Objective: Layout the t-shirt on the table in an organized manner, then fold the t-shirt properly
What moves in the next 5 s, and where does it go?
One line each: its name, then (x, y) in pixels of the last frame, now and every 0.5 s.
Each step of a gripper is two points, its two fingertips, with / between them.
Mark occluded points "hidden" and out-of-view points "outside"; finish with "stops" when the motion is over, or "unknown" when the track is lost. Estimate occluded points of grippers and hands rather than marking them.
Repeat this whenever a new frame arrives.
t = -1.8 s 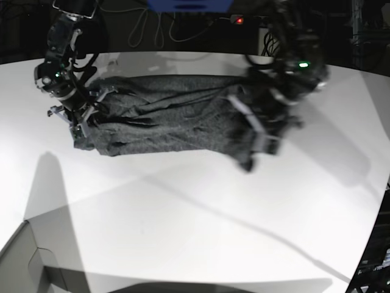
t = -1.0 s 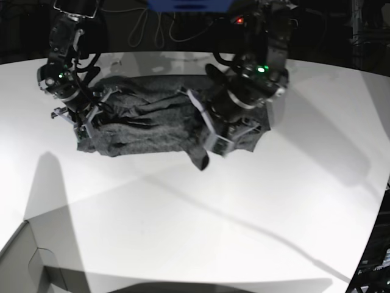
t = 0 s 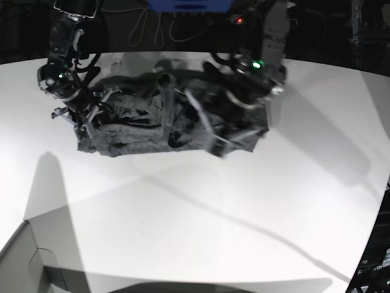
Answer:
robot's left gripper: (208, 141)/(187, 130) (233, 130)/(212, 122) (231, 118)/(211, 110) (207, 119)/(206, 119) (177, 135)/(176, 134) (157, 119)/(156, 119) (165, 125)/(147, 111) (230, 128)/(209, 124) stops
robot's right gripper: (105, 117)/(101, 118) (106, 118)/(101, 120) (105, 118)/(101, 120) (106, 118)/(101, 120) (105, 119)/(101, 120) (105, 120)/(101, 121) (99, 122)/(95, 124) (93, 129)/(72, 136) (88, 131)/(66, 133) (95, 122)/(73, 124) (102, 124)/(82, 125)

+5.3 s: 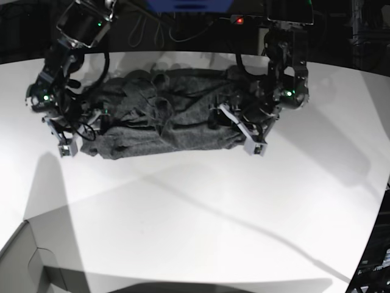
dark gray t-shirt: (167, 113) (168, 113) (168, 113) (169, 115) (185, 114) (202, 114) (218, 110) (219, 110) (224, 110) stops
robot's left gripper: (231, 127)/(211, 124) (232, 127)/(211, 124) (233, 133)/(212, 129) (263, 132)/(241, 129) (280, 103)/(280, 103) (258, 111)/(258, 111) (259, 110)/(259, 110) (280, 104)/(280, 104) (293, 95)/(292, 95) (310, 86)/(310, 86) (312, 87)/(312, 87)
robot's right gripper: (102, 126)/(82, 126) (104, 128)/(93, 128) (95, 133)/(94, 133) (105, 142)/(103, 143) (130, 141)/(128, 142) (189, 137)/(188, 139) (246, 115)/(244, 117) (255, 117)/(254, 119) (262, 118)/(261, 119) (272, 116)/(263, 130) (234, 108)/(218, 123)

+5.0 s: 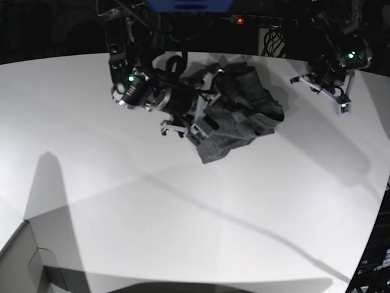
dark gray t-shirt: (227, 110) (227, 110) (227, 110) (227, 109) (228, 108) (230, 108) (232, 107) (239, 109) (240, 112) stops
robot's left gripper: (312, 87)/(312, 87) (315, 88)/(315, 88) (317, 87)/(317, 87) (339, 92)/(339, 92) (345, 97)/(340, 99) (307, 104)/(295, 114) (280, 115)/(275, 119) (290, 135)/(289, 135) (290, 136)/(289, 137) (295, 124)/(283, 136) (300, 107)/(285, 122)
robot's right gripper: (234, 108)/(218, 123) (234, 103)/(219, 117) (262, 88)/(261, 89) (280, 71)/(280, 72) (272, 68)/(265, 84) (216, 95)/(206, 110) (208, 88)/(198, 102) (208, 89)/(198, 103) (201, 94)/(191, 108) (202, 94)/(192, 108) (194, 95)/(183, 109)

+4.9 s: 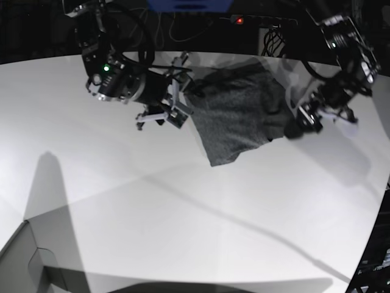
dark gray t-shirt: (238, 112) (237, 112) (222, 118) (209, 121) (196, 124) (183, 128) (177, 127) (171, 127) (176, 140) (179, 146) (179, 146)
robot's left gripper: (304, 119)/(289, 134) (280, 105)/(261, 118) (253, 116)/(241, 127) (227, 137)/(223, 139) (215, 159)/(210, 158) (199, 149)/(194, 145) (177, 161)/(175, 155) (162, 150)/(164, 144) (171, 178)/(174, 154) (173, 211)/(171, 183) (285, 223)/(267, 204)
robot's right gripper: (202, 94)/(191, 108) (190, 101)/(179, 115) (175, 105)/(163, 117) (127, 118)/(113, 126) (97, 120)/(82, 127) (90, 120)/(76, 126) (77, 121)/(62, 126) (68, 122)/(53, 126) (67, 124)/(53, 128) (67, 124)/(53, 128) (51, 121)/(43, 122)

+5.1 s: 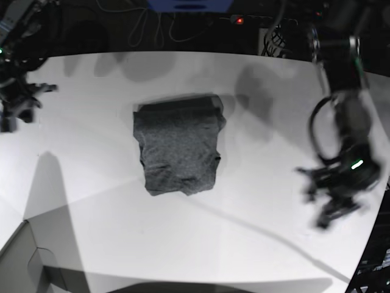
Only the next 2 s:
robot's left gripper: (314, 210)/(300, 199) (364, 89)/(364, 89) (304, 23)/(304, 23) (267, 16)/(267, 16) (272, 23)/(272, 23)
robot's right gripper: (34, 118)/(33, 119) (11, 54)/(10, 54) (61, 26)/(60, 26) (125, 15)/(124, 15) (107, 7)/(106, 7)

